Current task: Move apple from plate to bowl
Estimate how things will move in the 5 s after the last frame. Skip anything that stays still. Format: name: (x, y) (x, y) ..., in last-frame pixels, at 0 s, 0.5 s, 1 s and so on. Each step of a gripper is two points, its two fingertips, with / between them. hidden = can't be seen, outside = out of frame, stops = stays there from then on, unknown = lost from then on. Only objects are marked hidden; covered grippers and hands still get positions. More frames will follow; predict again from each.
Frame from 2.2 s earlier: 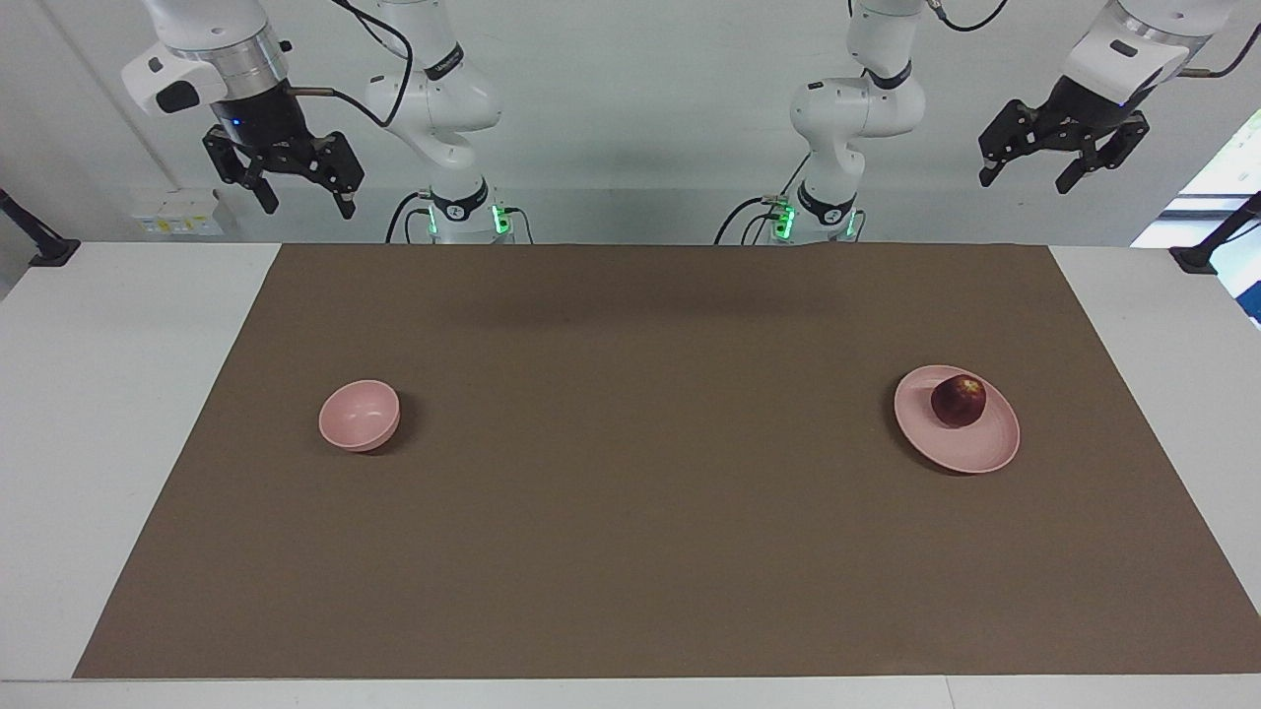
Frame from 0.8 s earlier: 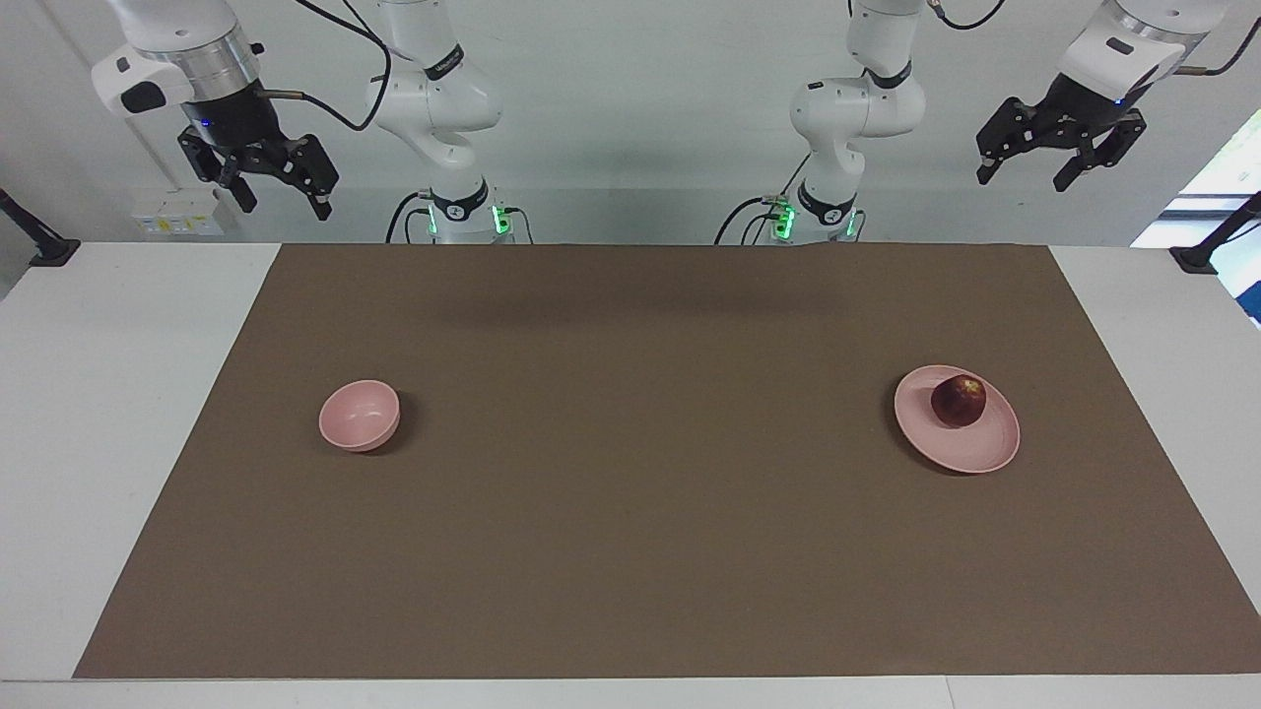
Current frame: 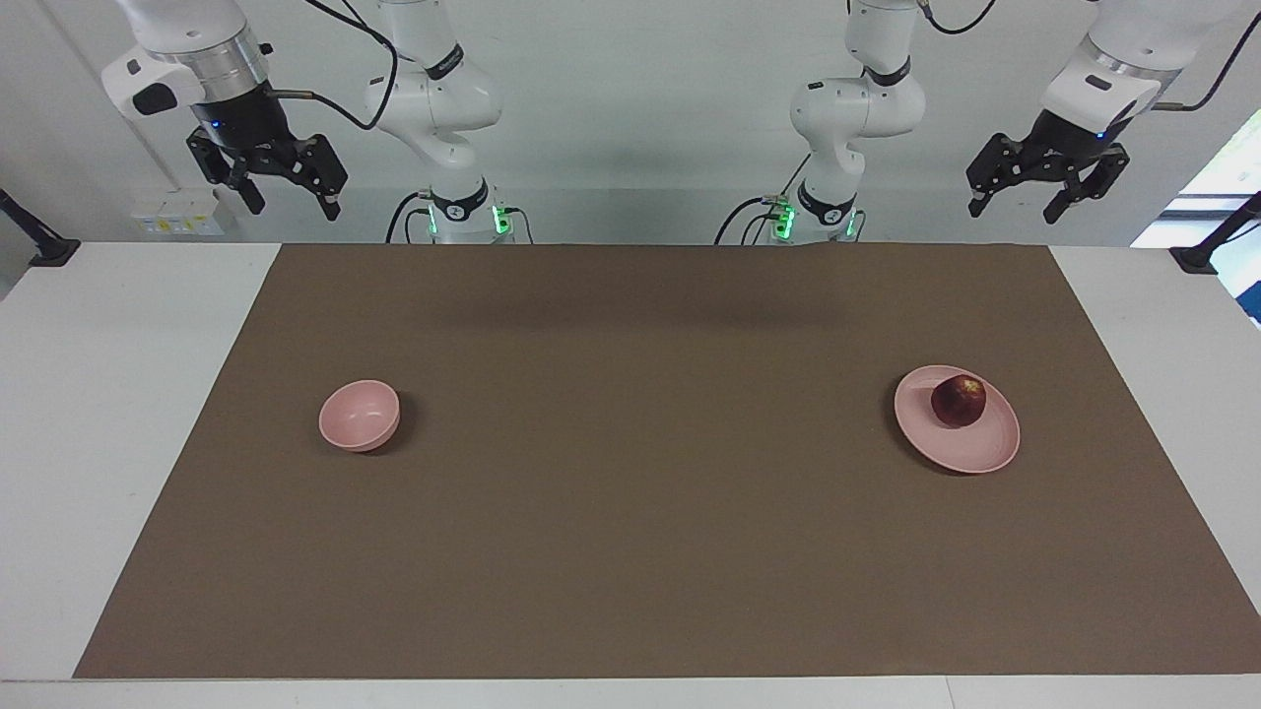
dark red apple: (958, 400) (958, 400) (958, 400) (958, 400) (958, 400) (960, 399) (960, 395) (948, 388) (845, 378) (739, 359) (650, 329)
robot's left gripper: (978, 214)/(1047, 219) (968, 280)/(1033, 284) (956, 340)/(1015, 340) (960, 383)/(1016, 383) (949, 404)/(1002, 403) (943, 413)/(993, 412) (949, 414)/(987, 414) (936, 400)/(974, 401) (821, 390)/(855, 396) (720, 367)/(744, 379) (641, 332)/(664, 348)
robot's right gripper: (262, 208)/(332, 215) (263, 209)/(334, 215) (267, 203)/(336, 209) (282, 205)/(352, 209) (286, 206)/(356, 209) (287, 206)/(356, 210) (287, 206)/(356, 210) (296, 208)/(364, 209) (359, 225)/(413, 228) (426, 243)/(462, 256) (484, 267)/(502, 296)

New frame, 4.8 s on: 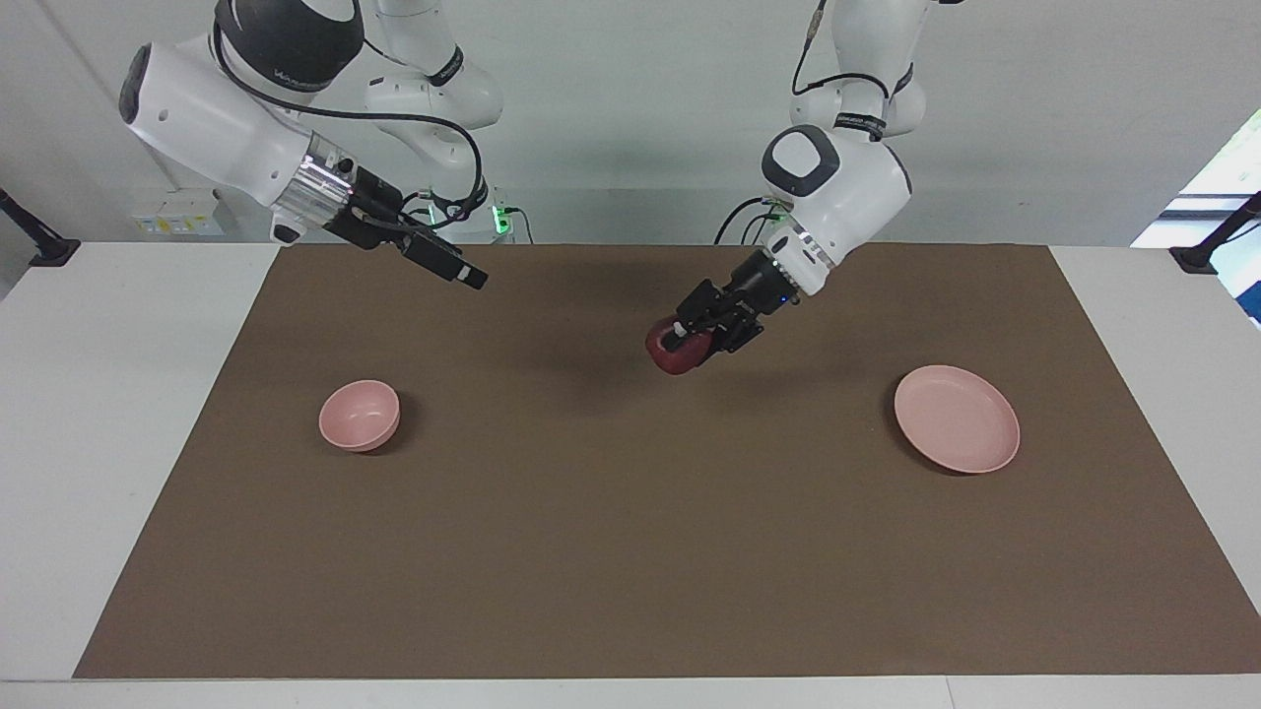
dark red apple: (676, 347) (613, 303) (601, 288) (602, 288) (603, 288) (603, 288) (570, 284) (504, 301) (416, 323) (360, 356) (345, 390)
robot's left gripper: (668, 350)/(692, 364) (605, 303)/(628, 324) (592, 286)/(616, 311) (592, 285)/(616, 310) (592, 285)/(616, 310) (590, 284)/(614, 309) (588, 277)/(615, 307) (593, 276)/(625, 311) (640, 314)/(672, 340) (687, 332)/(722, 353) (769, 341)/(819, 356)
robot's right gripper: (460, 259)/(484, 281) (521, 285)/(537, 320) (562, 294)/(579, 333) (565, 279)/(586, 316) (572, 273)/(595, 310) (582, 275)/(601, 304) (554, 275)/(572, 303) (488, 292)/(512, 312) (393, 320)/(428, 331) (329, 356)/(372, 358) (317, 396)/(363, 397)

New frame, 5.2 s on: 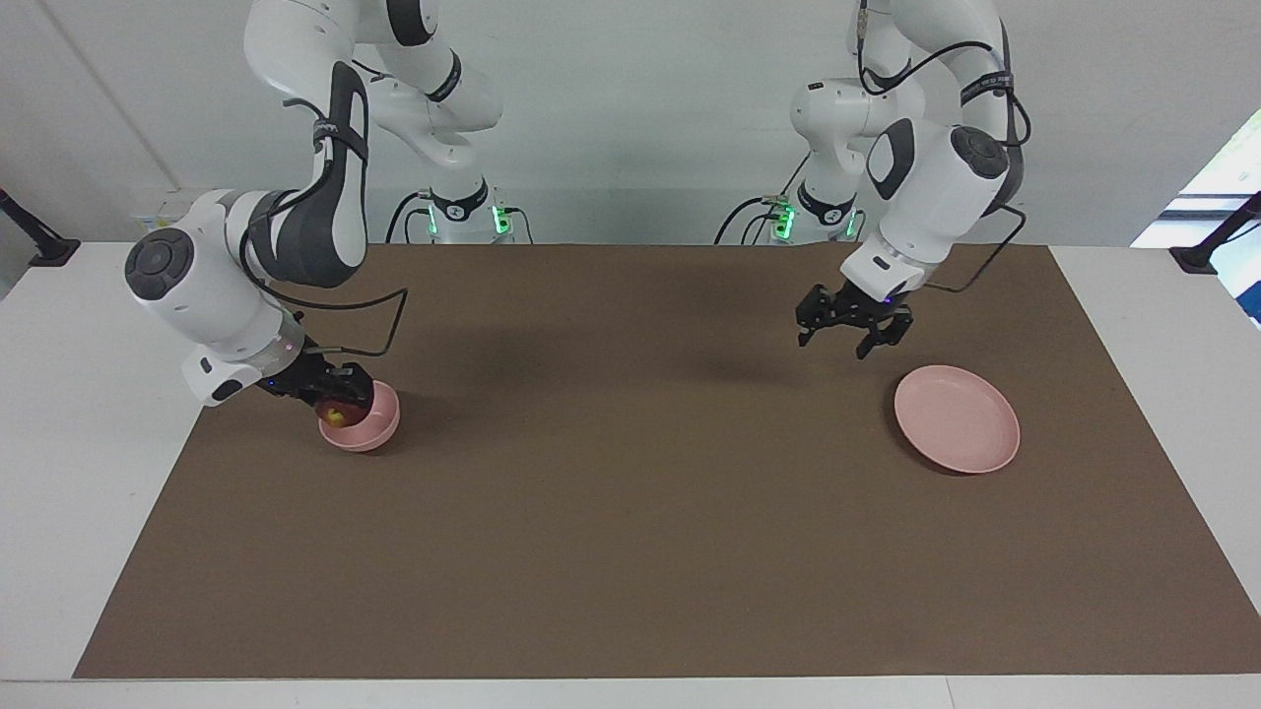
dark red apple: (343, 400) (347, 406) (349, 412) (351, 414) (353, 416) (355, 416) (357, 416) stops
robot's left gripper: (812, 346)/(866, 357) (924, 305)/(990, 310) (972, 214)/(1045, 218) (982, 208)/(1055, 211) (982, 204)/(1053, 205) stops

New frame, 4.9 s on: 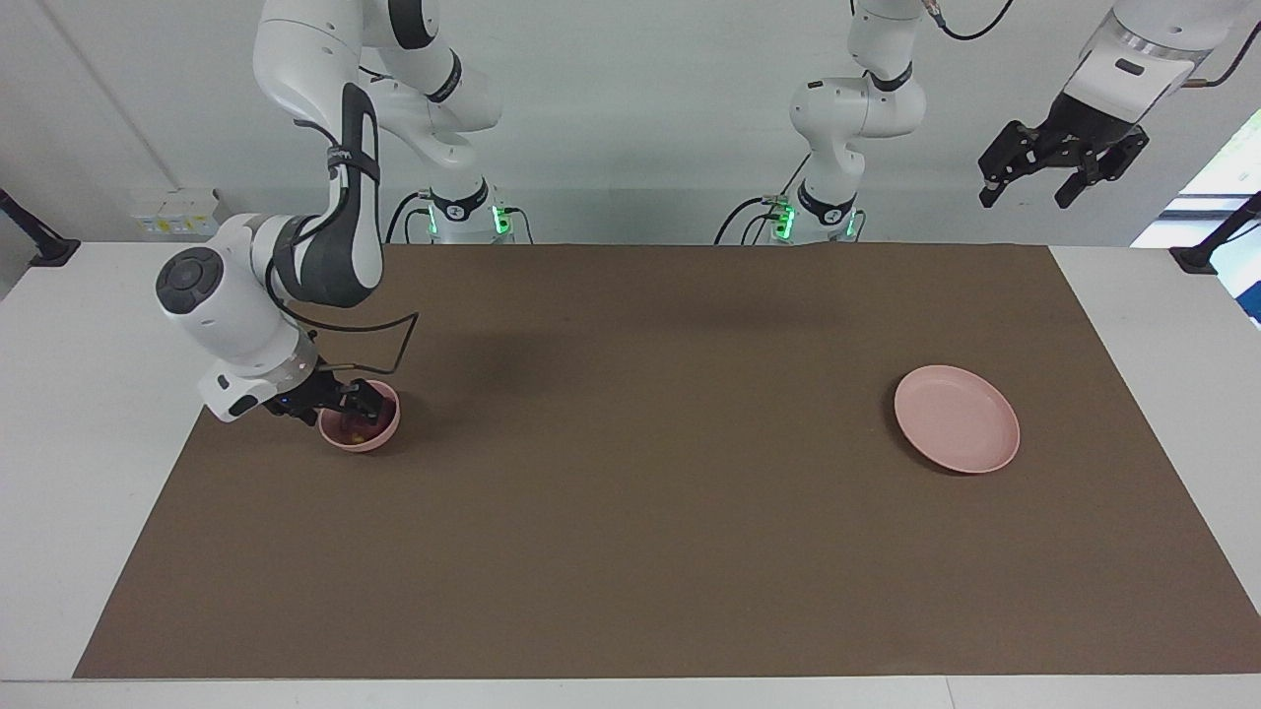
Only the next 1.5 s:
robot's right gripper: (315, 420)/(372, 420) (309, 371)/(373, 375) (265, 263)/(334, 269) (258, 179)/(328, 183)

